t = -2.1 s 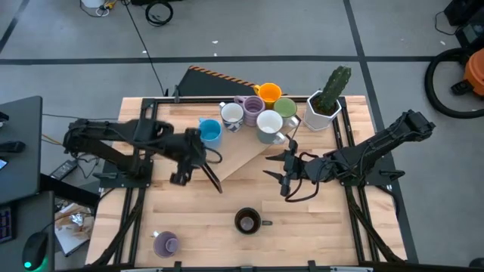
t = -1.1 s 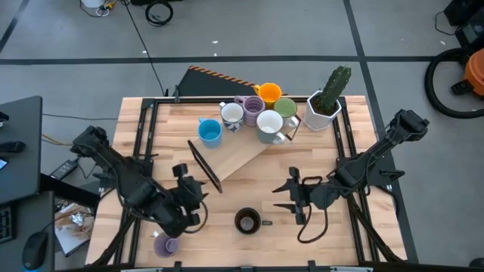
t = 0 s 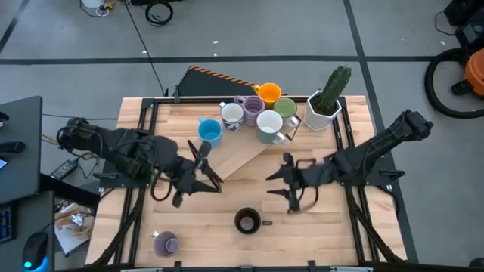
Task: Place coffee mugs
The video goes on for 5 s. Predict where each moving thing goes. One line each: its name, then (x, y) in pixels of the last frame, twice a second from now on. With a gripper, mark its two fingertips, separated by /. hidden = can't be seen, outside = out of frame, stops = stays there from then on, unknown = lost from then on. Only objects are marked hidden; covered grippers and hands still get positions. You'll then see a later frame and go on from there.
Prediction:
dark gray mug: (249, 221) (249, 221) (249, 221) (249, 221) (249, 221) (248, 221) (248, 217) (251, 206) (254, 191) (251, 175) (245, 158)
robot's left gripper: (223, 182)/(218, 190) (206, 171)/(201, 179) (190, 163)/(189, 171) (189, 161)/(188, 168) (185, 157)/(185, 164) (186, 158)/(185, 165) (186, 158)/(185, 166) (186, 158)/(185, 165) (188, 161)/(188, 168) stops
robot's right gripper: (267, 191)/(266, 179) (254, 199)/(256, 187) (251, 207)/(255, 195) (260, 226)/(264, 215) (264, 227)/(266, 216) (263, 226)/(265, 216) (265, 225)/(265, 221) (267, 213)/(268, 209) (270, 197)/(272, 194) (268, 184)/(270, 180) (259, 169)/(261, 166)

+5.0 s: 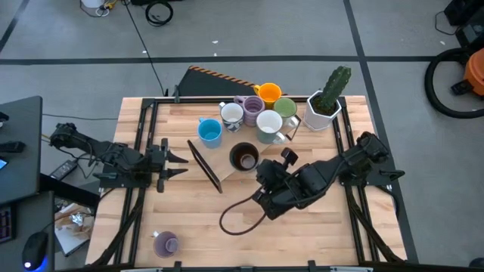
dark gray mug: (245, 158) (243, 153) (245, 146) (245, 140) stops
robot's right gripper: (259, 169)/(261, 166) (253, 165)/(256, 163) (254, 156)/(257, 154) (252, 154)/(257, 150) (252, 155)/(260, 148) (257, 152)/(265, 145) (253, 153)/(261, 146) (237, 156)/(242, 146) (233, 156)/(234, 147) (237, 151)/(237, 144) (238, 148)/(238, 141)

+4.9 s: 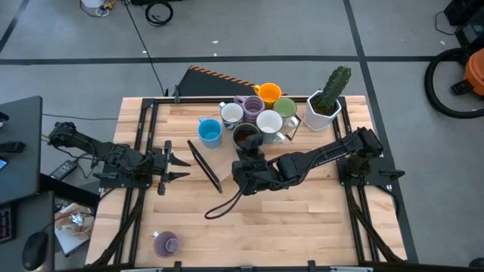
purple mug with white handle: (166, 244) (166, 244) (166, 244) (166, 244) (166, 244) (166, 244) (168, 240) hidden hidden hidden (207, 211)
robot's left gripper: (191, 166)/(190, 173) (191, 166)/(190, 173) (185, 181)/(182, 188) (176, 206)/(172, 213) (168, 228)/(165, 235) (171, 227)/(168, 234) (174, 227)/(174, 228) (192, 213)/(192, 214) (206, 201)/(206, 202) (211, 202)/(211, 204) (206, 195)/(205, 203)
robot's right gripper: (237, 149)/(238, 142) (234, 150)/(235, 142) (218, 185)/(218, 175) (229, 204)/(229, 194) (239, 204)/(240, 195) (235, 202)/(236, 192) (234, 197)/(235, 188) (234, 200)/(236, 190) (244, 209)/(246, 200) stops

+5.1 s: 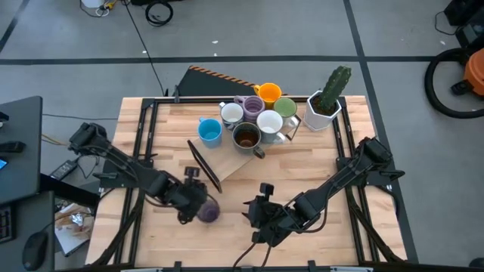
robot's left gripper: (204, 190)/(202, 198) (194, 187)/(194, 195) (193, 210)/(191, 218) (193, 231)/(188, 239) (211, 229)/(207, 237) (210, 233)/(205, 241) (207, 217)/(202, 224) (211, 212)/(208, 216) (213, 216)/(212, 217) stops
robot's right gripper: (242, 213)/(244, 203) (235, 220)/(236, 211) (234, 223)/(235, 214) (234, 221)/(235, 211) (233, 218)/(234, 209) (234, 220)/(235, 212) (234, 223)/(235, 214) (235, 224)/(236, 215) (236, 223)/(237, 214) (223, 227)/(226, 218) (224, 221)/(228, 211)

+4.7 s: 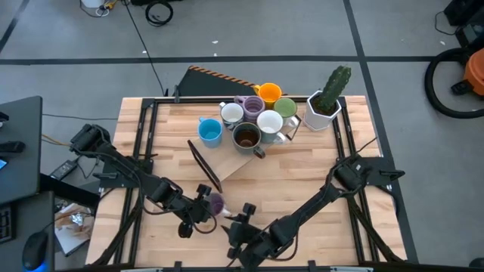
purple mug with white handle: (215, 206) (214, 206) (213, 206) (214, 208) (216, 209) (210, 181) (218, 167) (223, 159) stops
robot's left gripper: (211, 216)/(211, 217) (211, 216)/(211, 217) (211, 217)/(210, 218) (209, 211)/(206, 218) (192, 191)/(190, 199) (188, 175)/(188, 183) (187, 179)/(185, 187) (186, 179)/(185, 187) (186, 179)/(185, 187) (186, 179)/(185, 187) (199, 173)/(199, 180)
robot's right gripper: (222, 226)/(225, 217) (223, 219)/(229, 208) (222, 215)/(225, 209) (225, 216)/(226, 212) (229, 214)/(231, 211) (222, 190)/(224, 186) (226, 171)/(229, 168) (232, 170)/(235, 167) (232, 167)/(236, 164) (229, 169)/(236, 163) (225, 170)/(233, 163)

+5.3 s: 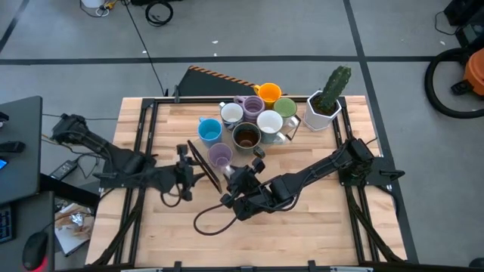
robot's left gripper: (208, 165)/(208, 173) (211, 163)/(212, 170) (210, 172)/(209, 179) (203, 172)/(202, 180) (192, 174)/(190, 182) (182, 171)/(180, 178) (178, 172)/(176, 179) (175, 166)/(173, 173) (175, 159)/(173, 167) (182, 154)/(181, 161) (187, 163)/(186, 169)
robot's right gripper: (224, 173)/(231, 166) (226, 173)/(232, 165) (230, 171)/(235, 163) (235, 168)/(241, 159) (256, 163)/(262, 153) (272, 163)/(276, 153) (286, 155)/(289, 147) (301, 144)/(304, 137) (310, 133)/(311, 129) (306, 132)/(307, 129) (307, 130)/(308, 127)

